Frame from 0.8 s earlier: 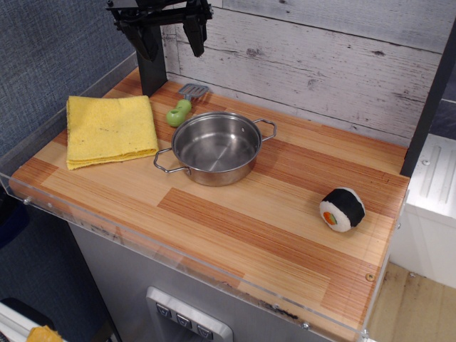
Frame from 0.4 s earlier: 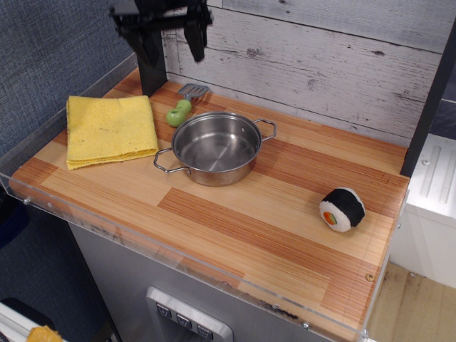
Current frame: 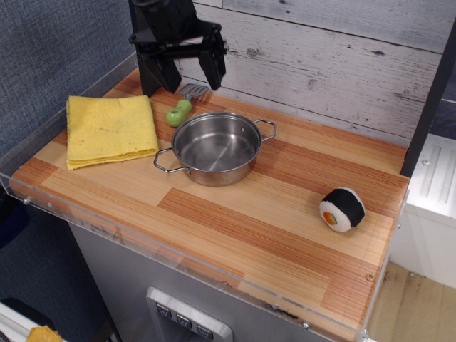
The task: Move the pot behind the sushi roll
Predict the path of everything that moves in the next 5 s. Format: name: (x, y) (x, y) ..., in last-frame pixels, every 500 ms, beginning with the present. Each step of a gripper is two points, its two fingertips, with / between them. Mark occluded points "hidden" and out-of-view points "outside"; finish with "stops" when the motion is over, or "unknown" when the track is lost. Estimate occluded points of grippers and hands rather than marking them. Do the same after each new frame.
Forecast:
steel pot with two handles: (216, 148) (216, 148) (216, 148) (216, 148) (223, 147) (230, 145) (243, 133) (273, 135) (316, 139) (339, 152) (341, 158)
black robot gripper: (172, 93)/(215, 90) (169, 111)/(210, 114) (168, 128)/(208, 132) (171, 137)/(204, 141) (180, 141)/(198, 144) (188, 144)/(195, 145) (200, 132)/(206, 132) (228, 133)/(233, 134) (268, 136)/(274, 137) (292, 146)/(299, 147) (293, 152)/(302, 154)

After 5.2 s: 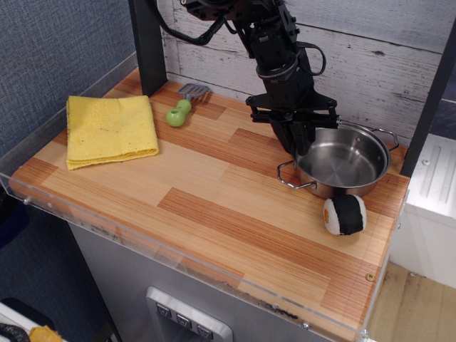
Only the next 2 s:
black robot gripper: (293, 153)/(302, 155) (280, 151)/(316, 154) (276, 138)/(322, 141) (265, 112)/(313, 114) (260, 101)/(309, 103)

